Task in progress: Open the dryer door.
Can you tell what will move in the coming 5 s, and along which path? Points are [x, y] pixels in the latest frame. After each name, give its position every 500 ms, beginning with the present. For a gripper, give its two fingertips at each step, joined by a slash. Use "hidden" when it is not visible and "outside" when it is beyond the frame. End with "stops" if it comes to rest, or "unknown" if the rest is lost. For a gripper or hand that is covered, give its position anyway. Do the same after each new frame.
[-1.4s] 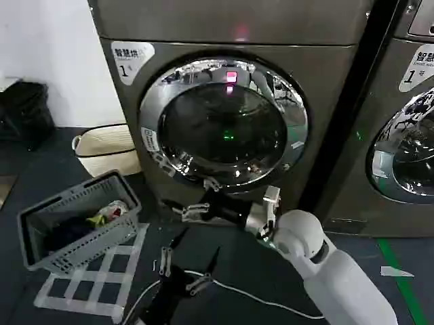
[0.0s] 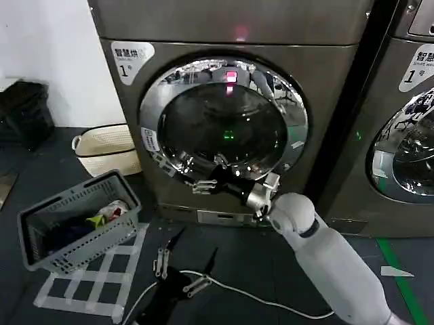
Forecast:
round chrome-rimmed dryer door: [224, 125] [224, 125] [224, 125] [224, 125] [224, 125] [224, 125] [224, 126] [222, 128] [219, 132] [218, 143] [222, 159]
left gripper: [186, 227]/[218, 246] [186, 228]/[218, 249] [185, 230]/[218, 251] [185, 231]/[218, 252] [185, 230]/[218, 251] [184, 229]/[217, 251] [179, 231]/[212, 251] [153, 235]/[189, 251] [112, 237]/[151, 247] [57, 224]/[109, 234] [53, 199]/[100, 209]
right gripper: [174, 177]/[201, 156] [171, 170]/[197, 151] [167, 164]/[193, 147] [160, 159]/[186, 142] [150, 157]/[177, 139] [143, 156]/[168, 138] [137, 158]/[160, 138] [133, 165]/[155, 140] [137, 180]/[152, 150] [156, 210]/[158, 173] [185, 245]/[172, 203]

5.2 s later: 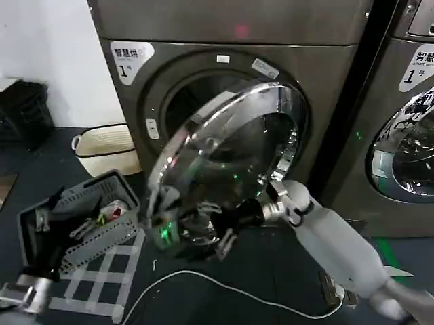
round chrome-rimmed dryer door: [225, 167] [243, 180] [260, 194] [293, 205] [336, 208] [368, 202] [382, 192] [387, 182] [387, 178] stops
left gripper: [63, 188]/[102, 197] [123, 192]/[154, 213] [183, 197]/[207, 228] [233, 204]/[257, 236] [277, 204]/[299, 239] [314, 198]/[334, 234] [343, 186]/[364, 220] [353, 181]/[375, 214] [339, 192]/[360, 226] [288, 208]/[303, 246] [218, 204]/[230, 229]
right gripper: [199, 260]/[178, 217] [256, 244]/[248, 205] [313, 227]/[318, 193] [365, 220]/[392, 198] outside outside outside outside outside outside outside

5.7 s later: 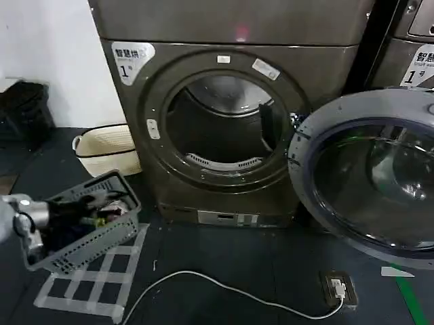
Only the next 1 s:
left gripper: [117, 192]/[128, 194] [105, 197]/[115, 201] [93, 202]/[102, 208]

